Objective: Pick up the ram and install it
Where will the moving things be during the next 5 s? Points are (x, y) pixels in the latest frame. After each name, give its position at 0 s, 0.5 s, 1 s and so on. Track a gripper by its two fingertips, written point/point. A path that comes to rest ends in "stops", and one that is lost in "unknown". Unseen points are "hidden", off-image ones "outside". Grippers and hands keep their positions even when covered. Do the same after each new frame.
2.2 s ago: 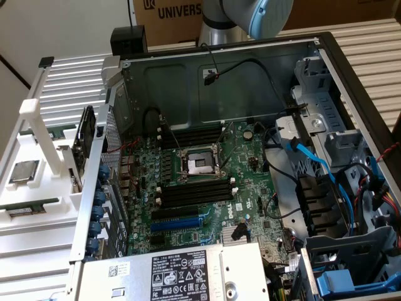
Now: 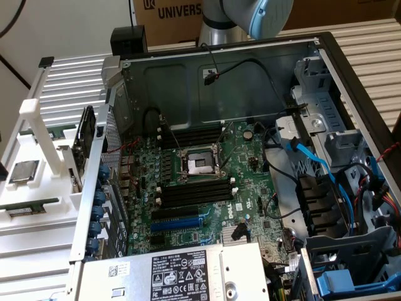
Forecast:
black robot gripper: (2, 181)/(4, 176) (7, 185)/(9, 180) (11, 189)/(14, 184) (16, 193)/(18, 188) (17, 194)/(19, 189) (17, 195)/(20, 188) (16, 197)/(21, 187) stops

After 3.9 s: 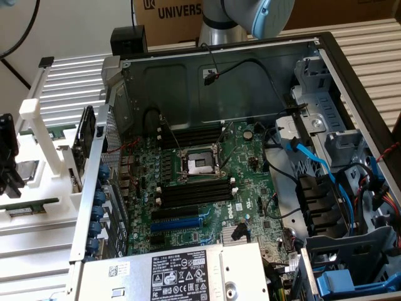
black robot gripper: (16, 197)/(21, 186) (16, 198)/(21, 187) (17, 199)/(22, 188) (19, 200)/(24, 189) (21, 201)/(26, 191) (24, 203)/(28, 192) (26, 204)/(30, 193) (28, 205)/(32, 194) stops

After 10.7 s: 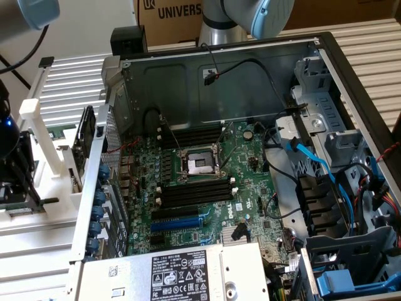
green RAM stick: (28, 208) (27, 205) (26, 203) (23, 197) (18, 187) (13, 178) (8, 168) (7, 156) (7, 143) (6, 130) (5, 118)
black robot gripper: (35, 209)/(36, 204) (34, 207)/(35, 202) (32, 205)/(34, 200) (28, 198)/(29, 193) (22, 187)/(23, 183) (15, 177)/(17, 173) (9, 167)/(11, 162) (8, 154)/(10, 149) (8, 141)/(10, 136) (8, 127)/(10, 123) (8, 114)/(9, 110)

